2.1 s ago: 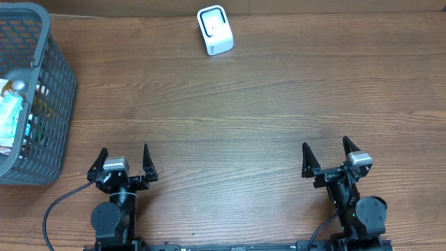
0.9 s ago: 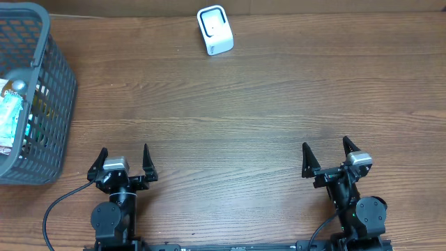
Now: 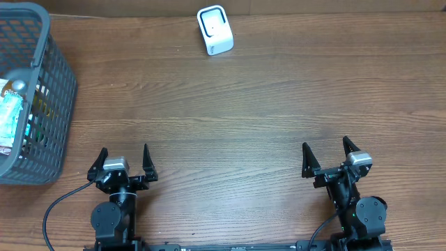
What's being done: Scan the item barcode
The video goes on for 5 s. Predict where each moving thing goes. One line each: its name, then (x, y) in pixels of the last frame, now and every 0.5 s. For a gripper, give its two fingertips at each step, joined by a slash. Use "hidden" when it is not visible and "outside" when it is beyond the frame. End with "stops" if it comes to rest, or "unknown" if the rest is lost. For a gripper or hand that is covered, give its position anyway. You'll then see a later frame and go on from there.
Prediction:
robot's left gripper: (107, 149)/(145, 145) (107, 149)/(145, 145) (107, 149)/(145, 145) (107, 149)/(145, 145) (103, 142)/(143, 140) (62, 139)/(123, 144) (63, 52)/(119, 59) (55, 21)/(103, 16) outside outside (10, 105)/(32, 83)

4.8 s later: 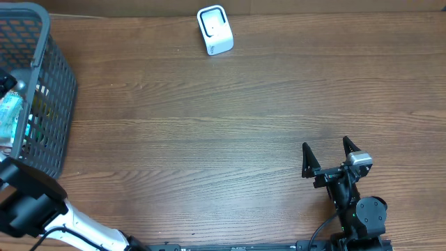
yellow bottle with silver cap: (32, 100) (32, 100) (31, 100) (26, 94) (5, 71) (80, 72) (177, 78) (260, 87) (282, 104) hidden (276, 109)
robot's left gripper: outside/(15, 80) (18, 98)/(39, 81) (18, 101)/(33, 90) (19, 104)/(35, 92) outside/(8, 75) outside (140, 31)/(155, 29) (254, 81)/(268, 82) (276, 96)/(288, 97) (281, 103)/(293, 104) (272, 106)/(286, 107)

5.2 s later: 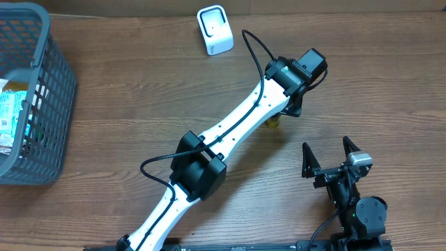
robot's left gripper: (267, 105)/(288, 107) (256, 59)/(295, 63) (110, 19)/(154, 6) (5, 76)/(48, 48) outside outside/(18, 107) (12, 148)/(38, 120) (21, 152)/(46, 125) (25, 153)/(49, 127) (26, 151)/(48, 127) (29, 149)/(51, 126)

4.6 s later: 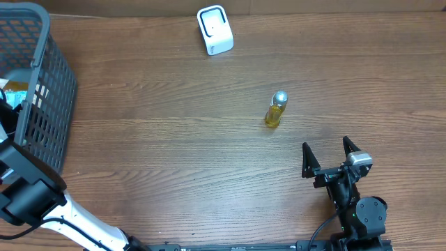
robot's left gripper: (27, 150)/(50, 126) (29, 149)/(51, 126) (35, 149)/(51, 132) outside/(3, 83) (18, 57)/(42, 39) (171, 76)/(196, 72) (220, 126)/(242, 124) (222, 144)/(243, 143) (224, 149)/(257, 147) (225, 110)/(261, 114) (226, 124)/(244, 128)

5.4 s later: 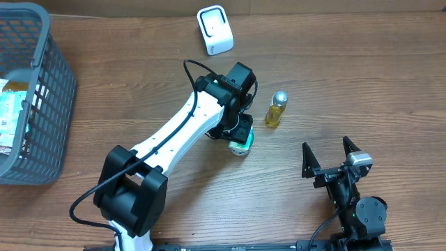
jar with green lid: (241, 141) (241, 141) (241, 141) (241, 141) (252, 144) stops
small teal and white pack: hidden hidden hidden (217, 136) (222, 143) hidden hidden hidden hidden hidden (192, 139)
robot's left gripper: (229, 136)/(245, 140) (238, 139)/(242, 139) (221, 120)/(225, 121) (219, 132)/(221, 132) (214, 136)/(217, 136) (187, 136)/(189, 137) (184, 139)/(185, 139) (185, 139)/(187, 139) (185, 138)/(191, 140) (180, 137)/(203, 143) (179, 137)/(207, 141)

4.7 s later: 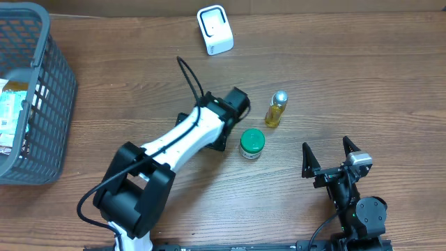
small teal and white pack: hidden (192, 139) (204, 140) (216, 141) (223, 142) stops
robot's left gripper: (177, 131)/(208, 139) (188, 138)/(209, 142) (189, 139)/(204, 141) (213, 142)/(221, 143) (220, 144)/(227, 144) (212, 141)/(229, 142) (178, 86)/(206, 87) (31, 33)/(79, 22) outside outside/(24, 107) outside/(36, 116)

